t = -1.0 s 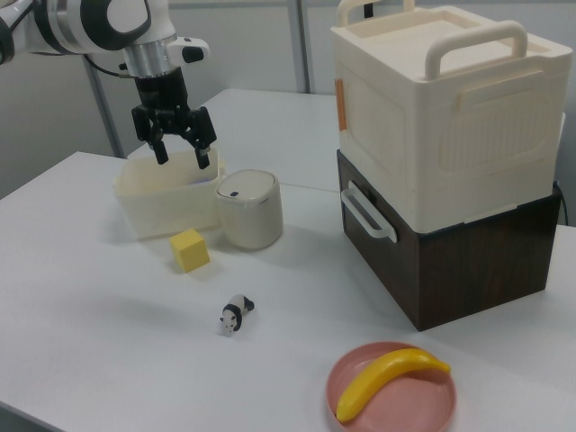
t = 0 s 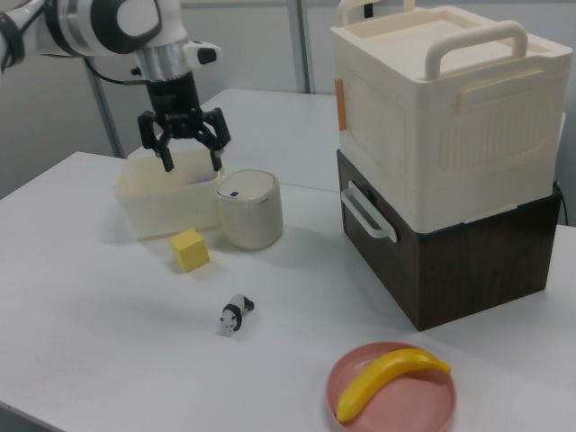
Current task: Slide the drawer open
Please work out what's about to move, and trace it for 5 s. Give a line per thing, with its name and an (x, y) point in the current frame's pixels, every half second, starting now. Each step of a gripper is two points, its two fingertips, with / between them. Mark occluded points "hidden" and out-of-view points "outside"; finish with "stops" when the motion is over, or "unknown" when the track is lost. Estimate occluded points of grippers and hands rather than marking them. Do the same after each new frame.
dark wooden drawer with white handle: (423, 201) (423, 201) (423, 201) (423, 201) (423, 201) (422, 201) (420, 202) (418, 202) (398, 208) (381, 213) (378, 214)
gripper: (217, 169)/(172, 171) (274, 188)/(227, 194) (326, 199)/(281, 213) (345, 199)/(304, 216) (360, 205)/(326, 223) (360, 211)/(336, 224) (357, 211)/(342, 219) (353, 212)/(347, 216) (338, 216)/(332, 219) (315, 221)/(309, 224) (308, 203)/(284, 217)

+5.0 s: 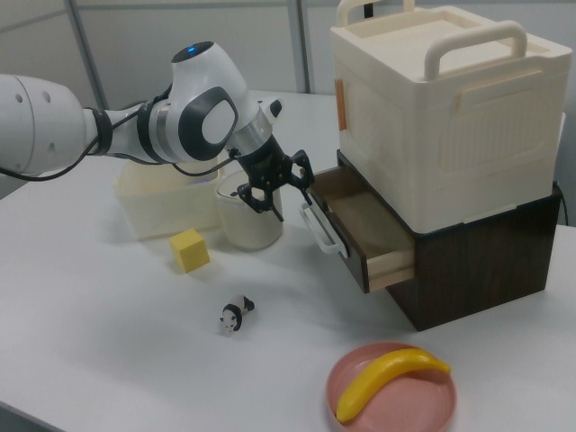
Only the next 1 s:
gripper: (308, 203)/(283, 218) (272, 199)/(231, 212) (216, 191)/(176, 192)

